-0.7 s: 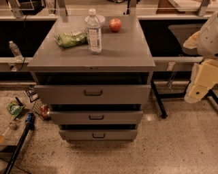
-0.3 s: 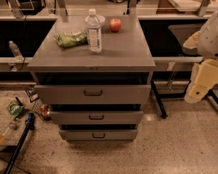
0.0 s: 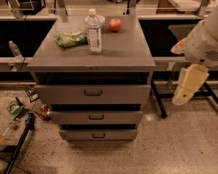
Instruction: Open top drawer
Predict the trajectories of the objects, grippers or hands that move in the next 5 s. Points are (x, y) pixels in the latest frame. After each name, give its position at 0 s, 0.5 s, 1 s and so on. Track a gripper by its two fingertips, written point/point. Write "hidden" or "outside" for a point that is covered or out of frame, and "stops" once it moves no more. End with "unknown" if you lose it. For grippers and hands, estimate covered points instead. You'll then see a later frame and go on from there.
gray top drawer: (93, 88) (93, 88) (93, 88) (93, 88) (93, 88) (93, 88) (93, 88) (93, 88) (93, 88) (92, 89) (92, 94)
robot gripper: (171, 50)/(176, 103) (142, 63)/(150, 109) (127, 69)/(138, 111) (120, 72)/(131, 111) (120, 74)/(131, 111) (123, 75)/(132, 111) (127, 77)/(134, 110) (127, 78)/(135, 109) (128, 80)/(133, 106) (128, 84)/(131, 101) (127, 93)/(129, 101)

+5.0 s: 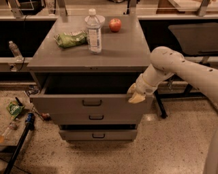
gray top drawer: (92, 94) (91, 101) (91, 103) (91, 103) (91, 103) (91, 103) (91, 103) (91, 103) (90, 105) (90, 108) (90, 110)
robot gripper: (127, 93)/(129, 101) (127, 105)/(129, 113) (126, 108)/(128, 117) (128, 95)/(132, 114) (128, 92)/(132, 110) (128, 95)/(131, 104) (127, 97)/(129, 99) (124, 103)/(126, 105) (121, 109)/(123, 111) (119, 114)/(120, 116) (116, 118)/(118, 120)

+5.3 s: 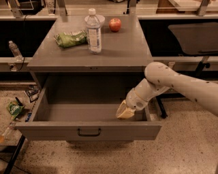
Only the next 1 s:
robot gripper: (116, 116)/(118, 117) (118, 103)/(119, 105) (120, 87)/(121, 89)

